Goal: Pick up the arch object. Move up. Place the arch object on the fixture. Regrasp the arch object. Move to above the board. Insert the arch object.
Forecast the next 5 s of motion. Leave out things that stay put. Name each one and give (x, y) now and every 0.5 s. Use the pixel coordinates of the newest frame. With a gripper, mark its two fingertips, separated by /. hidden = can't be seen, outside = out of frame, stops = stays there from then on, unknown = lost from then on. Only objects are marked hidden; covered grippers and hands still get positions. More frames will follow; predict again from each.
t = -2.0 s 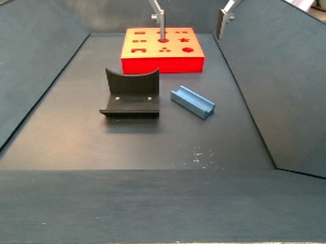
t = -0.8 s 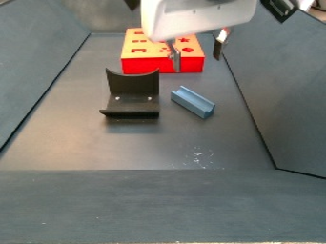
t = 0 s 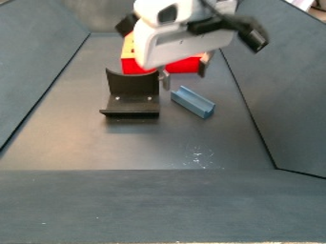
blue arch block: (193, 102) (193, 102) (193, 102) (193, 102) (193, 102) (193, 102) (194, 101) (199, 101) (199, 98) (199, 94) (202, 83)
gripper: (169, 88)/(199, 77) (172, 100)/(199, 89) (172, 103)/(199, 91) (176, 103)/(203, 93) (178, 102)/(205, 92) (179, 103)/(206, 92) (180, 100)/(207, 90) (184, 98)/(196, 93) (183, 95)/(196, 91) (185, 94)/(197, 90) (186, 78)/(199, 74)

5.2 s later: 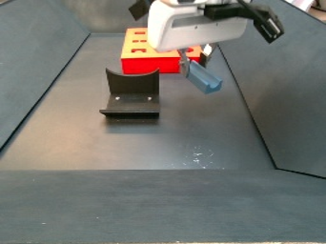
blue arch block: (203, 77) (207, 56) (210, 35) (189, 25) (159, 22) (138, 26) (126, 33) (131, 35) (131, 44) (132, 56) (131, 70)
gripper: (186, 73)/(199, 70) (187, 55)/(202, 52) (190, 31)/(206, 29) (171, 19)/(190, 20) (143, 15)/(164, 18) (123, 14)/(145, 17) (116, 25)/(136, 26) (121, 23)/(140, 24) (121, 22)/(140, 22) (123, 54)/(141, 54) (123, 80)/(139, 79)

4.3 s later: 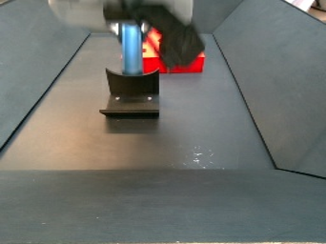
blue arch block: (132, 50) (132, 64) (131, 79) (131, 87) stops
gripper: (122, 39)/(141, 39) (123, 72)/(140, 72) (123, 80)/(139, 80) (110, 72)/(147, 71) (104, 43)/(145, 42) (104, 14)/(147, 12) (107, 8)/(149, 5) (107, 10)/(149, 6) (107, 10)/(150, 7) (107, 9)/(152, 7) (107, 7)/(153, 5)

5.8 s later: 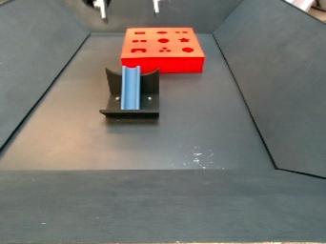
blue arch block: (131, 88) (131, 88) (131, 88) (131, 88) (131, 86) (118, 58) (106, 26) (110, 2) hidden hidden hidden
gripper: (110, 19)/(155, 14) (115, 51)/(155, 47) (117, 74)/(154, 71) (116, 84)/(152, 81) (123, 79)/(140, 77) (111, 52)/(129, 50) (98, 20)/(119, 19) outside outside outside outside

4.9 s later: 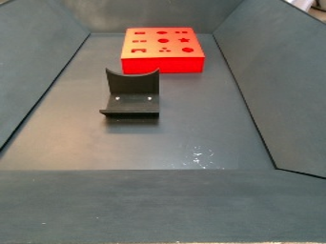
blue arch block: hidden hidden hidden (154, 10) (144, 19) (137, 17) (131, 13) (130, 8) (128, 16) (129, 20) (132, 26)
gripper: outside outside outside (144, 1)/(159, 1) (133, 15)/(148, 15) (133, 21)/(147, 20) (122, 11)/(137, 10) (121, 1)/(136, 1) (117, 15)/(132, 15) (121, 16)/(135, 16) (124, 24)/(138, 24)

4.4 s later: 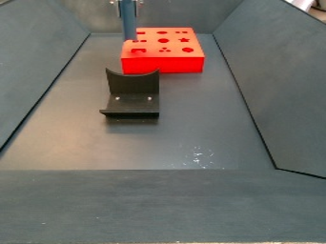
blue arch block: (129, 19) (131, 25) (134, 30) (136, 32) (136, 32) (135, 32) (136, 34) (138, 37) (141, 45) (142, 50) (143, 52)
gripper: (120, 15)/(135, 15) (123, 23)/(137, 23) (126, 27)/(140, 27) (128, 28)/(141, 27) (129, 28)/(142, 27) (128, 28)/(142, 27) (130, 29)/(143, 28) (130, 33)/(144, 33) (135, 42)/(148, 41) (135, 48)/(149, 48) (135, 49)/(149, 49)

